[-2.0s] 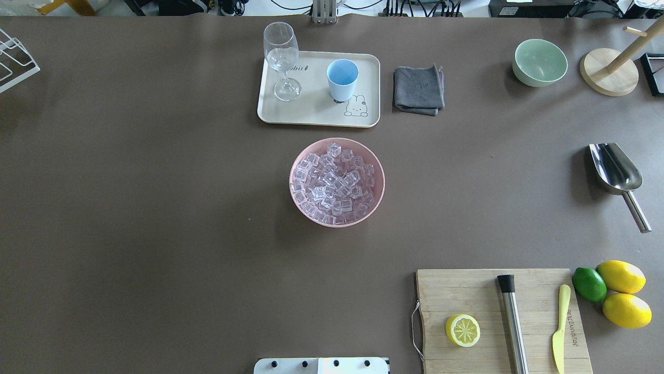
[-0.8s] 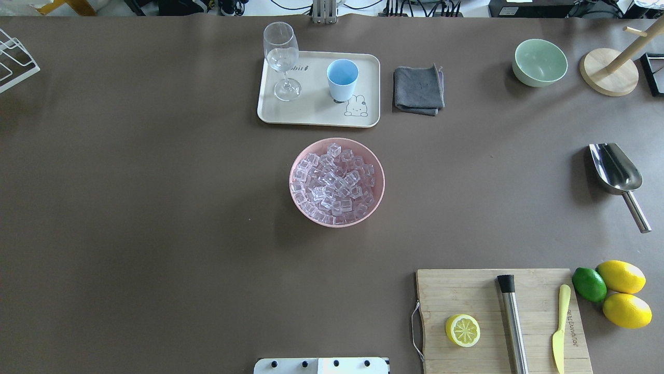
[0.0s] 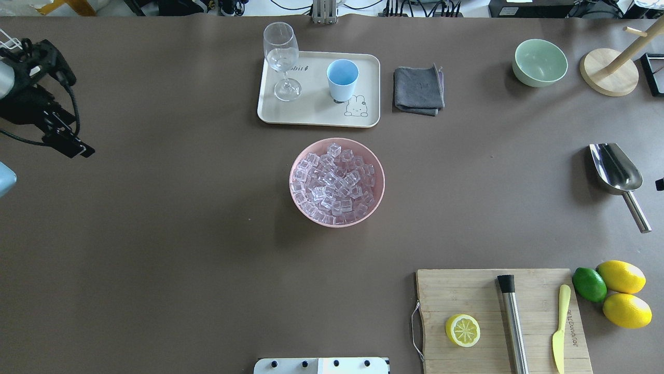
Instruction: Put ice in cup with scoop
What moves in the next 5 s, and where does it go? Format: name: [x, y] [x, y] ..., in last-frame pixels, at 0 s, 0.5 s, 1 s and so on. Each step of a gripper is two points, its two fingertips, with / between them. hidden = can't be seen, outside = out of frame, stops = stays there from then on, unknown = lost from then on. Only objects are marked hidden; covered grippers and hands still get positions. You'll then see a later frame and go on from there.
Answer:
metal scoop: [619, 180] [619, 180] [619, 180] [620, 180] [622, 179] [608, 174] [592, 158] [570, 146] [522, 139] [485, 155] [447, 164]
robot's left gripper: [74, 123]/[90, 152] [165, 168]/[171, 203] [201, 177]/[201, 215] [236, 171]/[234, 208] [263, 176]/[263, 213] [281, 182]/[281, 219] [288, 191]/[288, 228] [291, 191]/[291, 228] [290, 189]/[291, 226] [283, 178]/[286, 215] [279, 170]/[283, 207]
robot's right gripper: [658, 187]/outside [621, 202]/[659, 205] [616, 216]/[650, 217] [627, 224]/[648, 224] [624, 220]/[634, 221] [618, 219]/[627, 218] [618, 198]/[627, 195] [609, 190]/[617, 185] [578, 171]/[584, 162] [546, 179]/[550, 168] [508, 183]/[510, 172]

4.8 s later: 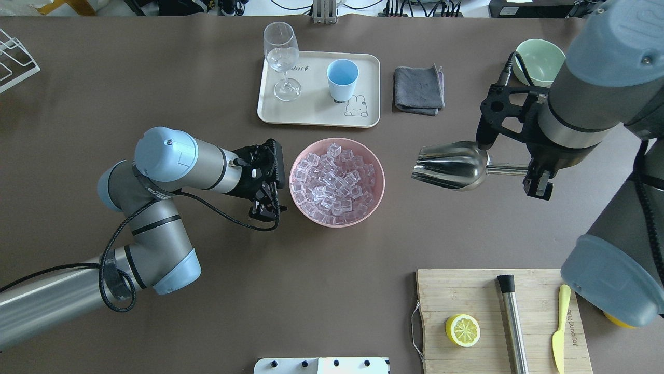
metal scoop: [466, 167] [428, 161] [410, 168] [392, 175] [375, 181] [368, 183] [365, 181] [363, 180] stops
robot's left gripper: [279, 172]/[283, 209] [281, 173]/[286, 209] [291, 178]/[297, 214] [293, 177]/[299, 213] [291, 177]/[297, 213] [290, 177]/[296, 213] stops
robot's right gripper: [528, 184]/[531, 172] [485, 171]/[486, 160] [458, 163]/[460, 152] [442, 170]/[443, 159] [425, 177]/[426, 166] [411, 181]/[412, 170] [404, 182]/[405, 172] [410, 187]/[411, 177] [401, 196]/[403, 187] [401, 202]/[404, 193] [403, 204]/[406, 195]

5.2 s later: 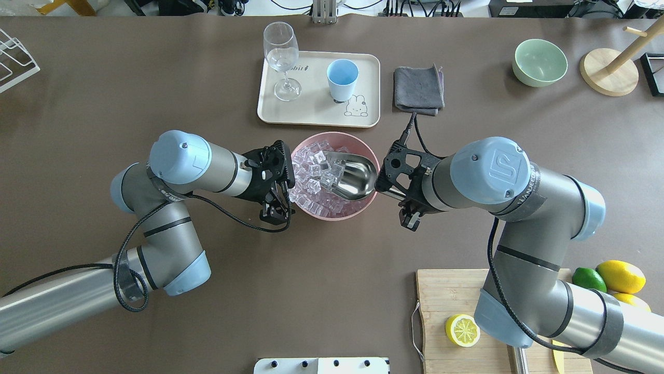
metal scoop: [359, 178] [363, 174] [375, 153] [386, 126] [389, 89] [381, 75] [376, 79] [374, 79] [374, 74] stops
small heap of ice cubes: [329, 171] [332, 161] [349, 137] [359, 110] [364, 72] [362, 65] [357, 74] [354, 76] [353, 72] [348, 70] [341, 76]
single clear ice cube: [319, 166] [323, 152] [341, 126] [352, 98] [356, 60] [339, 52] [311, 62] [301, 66] stops
robot's left gripper: [285, 176]/[291, 212] [286, 176]/[291, 212] [287, 176]/[293, 212] [287, 176]/[293, 211] [277, 165]/[283, 200] [257, 164]/[263, 199] [241, 154]/[252, 190] [178, 125]/[199, 154] [78, 115]/[105, 136] [17, 114]/[49, 130] outside
robot's right gripper: [402, 205]/[405, 196] [402, 208]/[407, 200] [414, 193]/[420, 186] [422, 172]/[429, 165] [423, 133]/[430, 127] [410, 107]/[417, 101] [408, 112]/[415, 106] [413, 107]/[419, 100] [415, 93]/[421, 87] stops

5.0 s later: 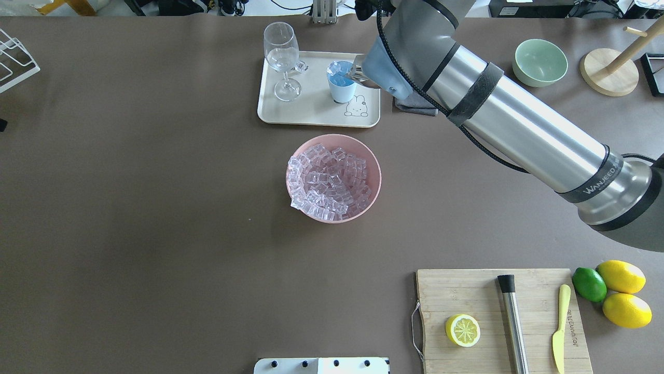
metal scoop: [374, 71] [422, 79] [495, 101] [581, 127] [634, 156] [632, 167] [622, 180] stops
robot's right gripper: [416, 90]/[422, 83] [472, 103]/[477, 95] [566, 147]/[574, 140] [624, 182]/[634, 180] [641, 201]/[650, 201] [642, 208]/[653, 209] [632, 211]/outside [650, 210]/outside outside outside outside

